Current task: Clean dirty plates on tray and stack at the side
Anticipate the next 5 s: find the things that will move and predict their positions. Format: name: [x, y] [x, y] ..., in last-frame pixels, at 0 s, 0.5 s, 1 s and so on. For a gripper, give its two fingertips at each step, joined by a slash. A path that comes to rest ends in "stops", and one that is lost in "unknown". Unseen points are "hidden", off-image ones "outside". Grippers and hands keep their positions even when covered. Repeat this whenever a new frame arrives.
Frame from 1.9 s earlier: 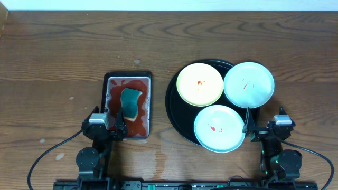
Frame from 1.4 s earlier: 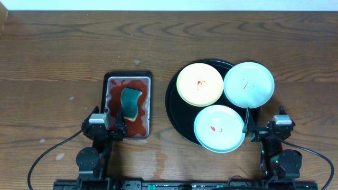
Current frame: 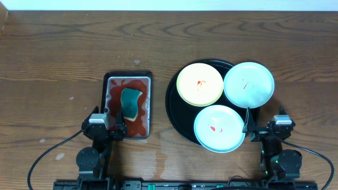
robot's left gripper: [100, 107]/[122, 108] [100, 108]/[122, 109] [98, 112]/[121, 111] [104, 124]/[125, 120] [102, 99]/[124, 96] [116, 98]/[135, 97] [123, 103]/[138, 102] [123, 99]/[138, 99] [123, 99]/[137, 99] [125, 104]/[134, 104] [130, 105]/[131, 105]
robot's right gripper: [249, 109]/[278, 108] [249, 109]/[278, 108] [249, 111]/[278, 110] [243, 111]/[271, 111] [241, 108]/[268, 107] stops

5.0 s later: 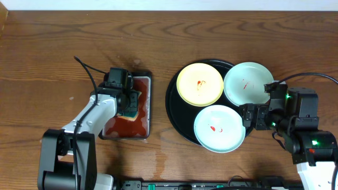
light blue plate: [220, 129] [220, 129] [220, 129] [220, 129] [220, 129] [220, 129] [220, 129] [216, 129] [214, 129] stops
robot's left gripper: [130, 105]/[131, 105] [126, 102]/[127, 102] [123, 110]/[133, 109] [130, 109]/[131, 109] [128, 107]/[129, 106] [128, 109]/[130, 108] [128, 109]/[130, 108] [128, 110]/[129, 110] [128, 111]/[129, 111] [128, 112]/[129, 112] [128, 108]/[129, 108]
robot's right gripper: [240, 107]/[267, 107] [240, 108]/[267, 107] [240, 108]/[267, 107] [240, 108]/[267, 107] [240, 111]/[266, 111] [235, 119]/[253, 120] [231, 120]/[245, 122] [234, 122]/[243, 123] [233, 126]/[237, 126] [233, 125]/[233, 125] [233, 124]/[233, 124]

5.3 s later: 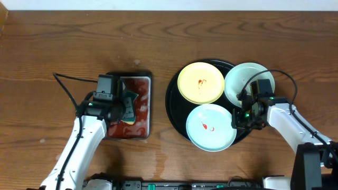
green and yellow sponge: [128, 107] [129, 104] [133, 103] [143, 104] [151, 104] [150, 98] [143, 92] [133, 90] [133, 90] [133, 92] [135, 96]
rectangular tray of red liquid: [127, 106] [127, 106] [127, 106] [130, 105] [134, 105] stops
robot's left gripper: [128, 108]/[129, 108] [128, 106]/[129, 106] [131, 103]/[133, 103] [144, 106]/[145, 106] [151, 105]/[152, 105] [150, 101]/[152, 100] [141, 94]/[142, 94] [131, 91]/[131, 92] [131, 91]/[131, 92] [131, 91]/[131, 92] [132, 99]/[134, 99]

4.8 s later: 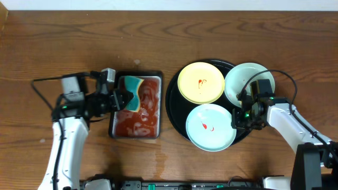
green and yellow sponge: [133, 94] [137, 99] [187, 106] [204, 118] [210, 128] [214, 133] [209, 130] [207, 128] [210, 128] [202, 115] [197, 108]
yellow plate: [201, 83] [201, 83] [201, 83] [201, 83] [201, 83] [202, 82] [202, 82] [202, 82] [202, 82] [203, 76] [204, 74]
robot's left gripper: [132, 95]/[132, 94] [138, 99]/[139, 98] [190, 105]/[192, 105] [213, 124]/[214, 124] [198, 125]/[199, 126] [216, 135]/[217, 135] [206, 131]/[207, 131] [193, 120]/[194, 120] [209, 129]/[210, 130] [198, 118]/[200, 118] [190, 106]/[192, 106]

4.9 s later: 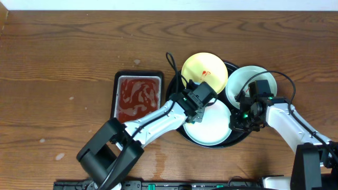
green and yellow sponge: [196, 108] [202, 106] [205, 105] [203, 101] [207, 102] [204, 107] [200, 103] [202, 107] [199, 112] [195, 115] [194, 117]
robot's left gripper: [191, 109]/[192, 110] [198, 97]/[200, 98] [199, 107]/[200, 108] [195, 101]/[196, 102] [205, 105]/[206, 105] [201, 108]/[202, 109] [197, 98]/[198, 98] [208, 102]/[210, 103] [192, 114]/[193, 114] [190, 117]/[191, 117] [189, 123]/[190, 123]

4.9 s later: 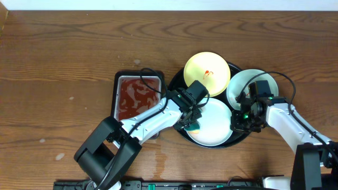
green and yellow sponge: [193, 118] [200, 114] [201, 111] [203, 107] [207, 109] [208, 111] [202, 109] [198, 105] [206, 104] [212, 111] [209, 109]
robot's left gripper: [189, 122]/[190, 121] [192, 124]/[193, 123] [200, 111]/[202, 111] [201, 105]/[202, 105] [207, 114]/[207, 115] [205, 111]/[206, 112] [198, 111]/[199, 112] [196, 105]/[197, 106] [203, 100]/[204, 101] [206, 118]/[207, 119] [207, 114]/[207, 115]

